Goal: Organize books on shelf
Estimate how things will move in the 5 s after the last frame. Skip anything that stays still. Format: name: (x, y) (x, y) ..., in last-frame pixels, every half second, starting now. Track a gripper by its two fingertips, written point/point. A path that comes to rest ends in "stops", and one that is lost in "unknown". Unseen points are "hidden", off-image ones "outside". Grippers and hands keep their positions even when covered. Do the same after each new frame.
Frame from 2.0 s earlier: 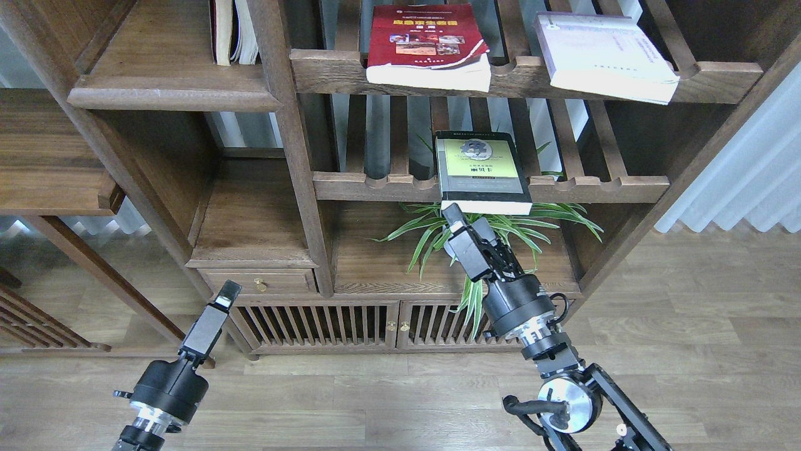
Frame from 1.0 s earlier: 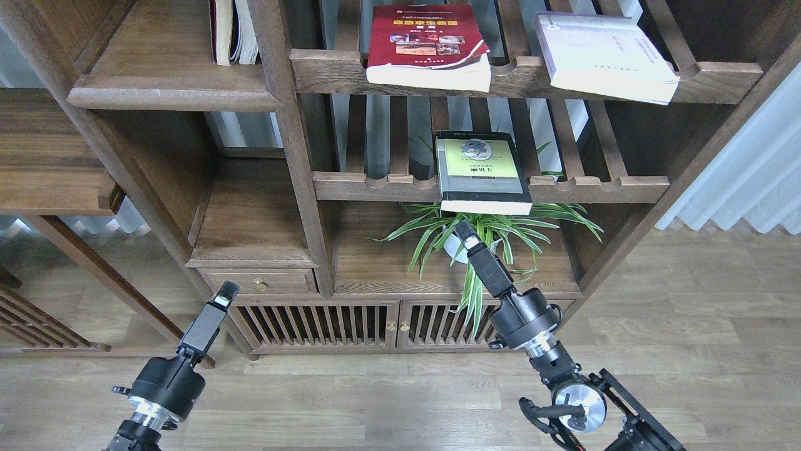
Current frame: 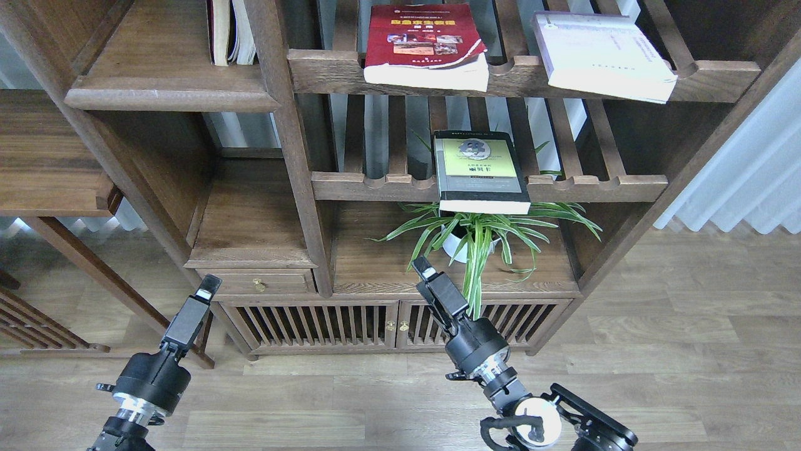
green and black book: (482, 172) (482, 172) (482, 172) (482, 172) (481, 170) (402, 203) (368, 292) (355, 357) (329, 378) stops
robot's left gripper: (187, 271)/(242, 300) (187, 268)/(242, 297) (185, 270)/(240, 298) (183, 271)/(239, 300) (182, 273)/(238, 301) (181, 289)/(236, 317) (231, 344)/(280, 375) (258, 340)/(306, 373) (283, 362)/(329, 397) (283, 367)/(329, 403) (289, 363)/(314, 380)
robot's right gripper: (440, 257)/(395, 287) (461, 211)/(413, 227) (488, 192)/(453, 198) (480, 204)/(465, 206) (475, 192)/(473, 192) (409, 222)/(407, 223) (379, 320)/(376, 321) (372, 375)/(370, 377) (347, 399)/(345, 401) (344, 400)/(342, 402) (342, 402)/(340, 405)

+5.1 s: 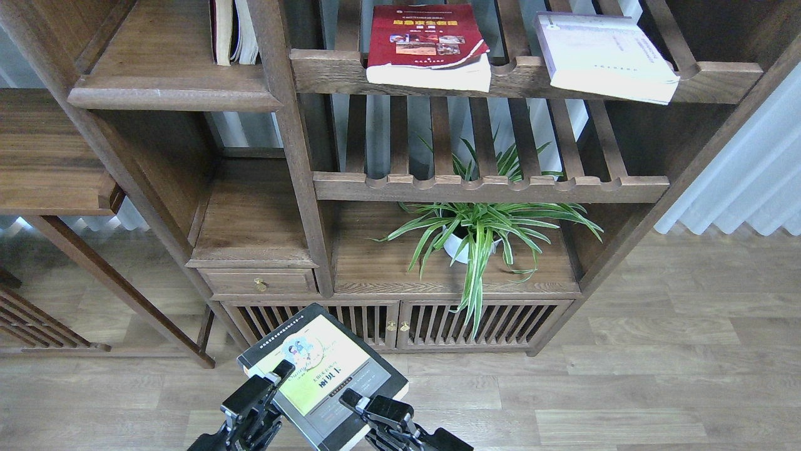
green and black book: (323, 381) (320, 378) (307, 362) (151, 303) (47, 206) (31, 106) (31, 3) hidden hidden hidden hidden
robot's left gripper: (291, 363)/(313, 378) (307, 364)/(309, 365) (291, 346)/(293, 347) (130, 308)/(133, 310) (6, 169)/(10, 172) outside outside outside outside outside outside
robot's right gripper: (342, 403)/(339, 405) (338, 408)/(335, 412) (365, 380)/(330, 434) (377, 355)/(344, 406) (371, 341)/(336, 390) (372, 343)/(338, 391) (373, 343)/(338, 391) (375, 335)/(341, 382) (373, 328)/(338, 376) (388, 252)/(346, 291) (400, 208)/(356, 244)

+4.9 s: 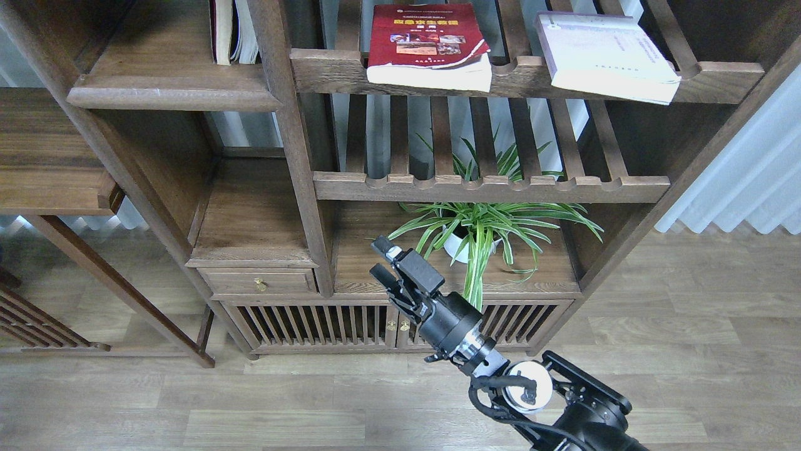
green and black book: hidden (169, 1) (176, 2) (183, 8) (185, 16) (186, 24) stops
robot's left gripper: outside outside outside outside outside outside (207, 82)/(227, 152) (212, 150)/(231, 212) (211, 152)/(231, 213) (214, 155)/(233, 216) (217, 156)/(235, 217)
robot's right gripper: (391, 239)/(349, 277) (407, 171)/(360, 206) (408, 169)/(360, 203) (419, 142)/(368, 174) (432, 112)/(377, 142) (478, 113)/(421, 134) (567, 121)/(509, 133) (638, 98)/(576, 105) (641, 75)/(577, 85) (634, 92)/(571, 103) (623, 67)/(574, 76)

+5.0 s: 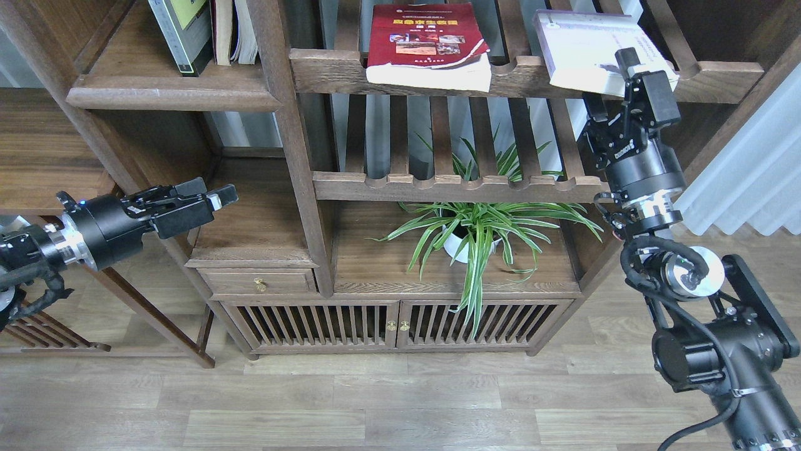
pale lavender book: (606, 54) (606, 54) (608, 51) (587, 102) (521, 217) (456, 321) (417, 357) (393, 386) (381, 401) (356, 371) (263, 274)
robot's left gripper: (217, 156)/(235, 217) (216, 157)/(234, 218) (216, 158)/(234, 219) (228, 199)/(248, 257) (306, 275)/(339, 323) (317, 320)/(359, 357) (334, 340)/(372, 376) (355, 368)/(382, 397) (368, 378)/(372, 382) (345, 338)/(345, 338) (256, 243)/(256, 243)
robot's right gripper: (623, 67)/(574, 76) (622, 63)/(595, 68) (616, 76)/(604, 78) (648, 171)/(639, 171) (566, 280)/(558, 283) (485, 336)/(477, 341) (438, 379)/(431, 386) (420, 408)/(413, 415) (409, 430)/(401, 439) (425, 407)/(387, 450) (432, 391)/(395, 433)

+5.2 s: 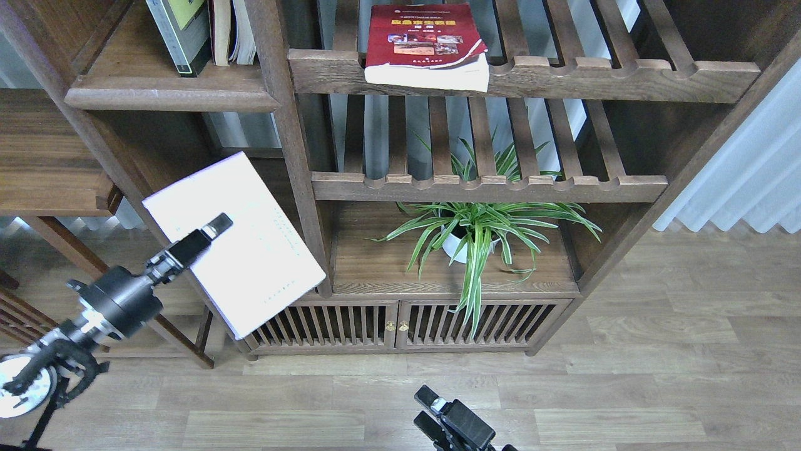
green and black book: (184, 26) (184, 26) (184, 26) (184, 26) (184, 26) (184, 26) (191, 26) (197, 25) stops
pale lavender book: (234, 244) (144, 145) (69, 89) (48, 42) (39, 5) (44, 0) (87, 1) (129, 2) (148, 1) (154, 1) (143, 0)
robot's left gripper: (227, 209)/(227, 210) (120, 54)/(121, 55) (32, 23)/(33, 24) outside outside outside outside outside outside outside outside
robot's right gripper: (434, 386)/(397, 428) (434, 380)/(397, 420) (432, 371)/(395, 410) (427, 366)/(388, 404) (430, 361)/(392, 399) (428, 359)/(389, 395) (426, 357)/(386, 393) (441, 250)/(396, 279) (442, 195)/(393, 221) (456, 186)/(407, 210) (456, 179)/(405, 203)

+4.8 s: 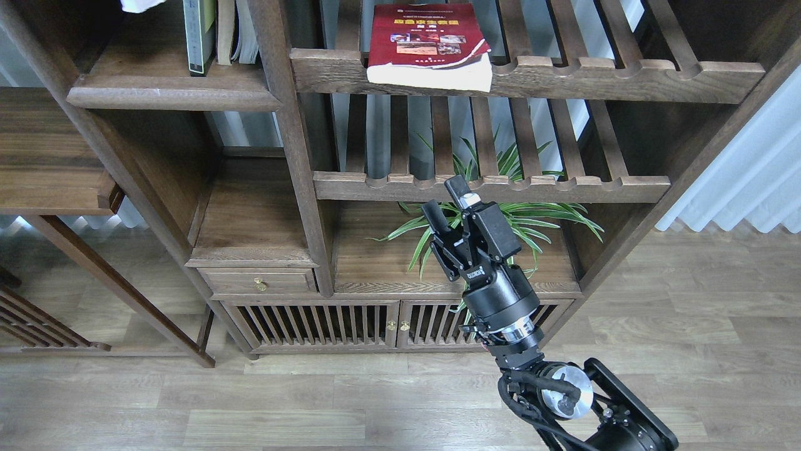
pale lavender book: (143, 0) hidden hidden (138, 0) (158, 2) (176, 11) stops
robot's left gripper: outside outside outside outside outside outside outside outside/(200, 48) (114, 96)/(151, 153) (135, 182)/(163, 234) (149, 191)/(176, 242)
robot's right gripper: (456, 180)/(406, 204) (458, 172)/(407, 195) (489, 124)/(435, 140) (496, 113)/(442, 128) (497, 110)/(443, 124) (498, 111)/(444, 125) (508, 106)/(454, 119) (484, 121)/(429, 139) (387, 138)/(335, 177) (396, 89)/(344, 126) (406, 58)/(355, 88)

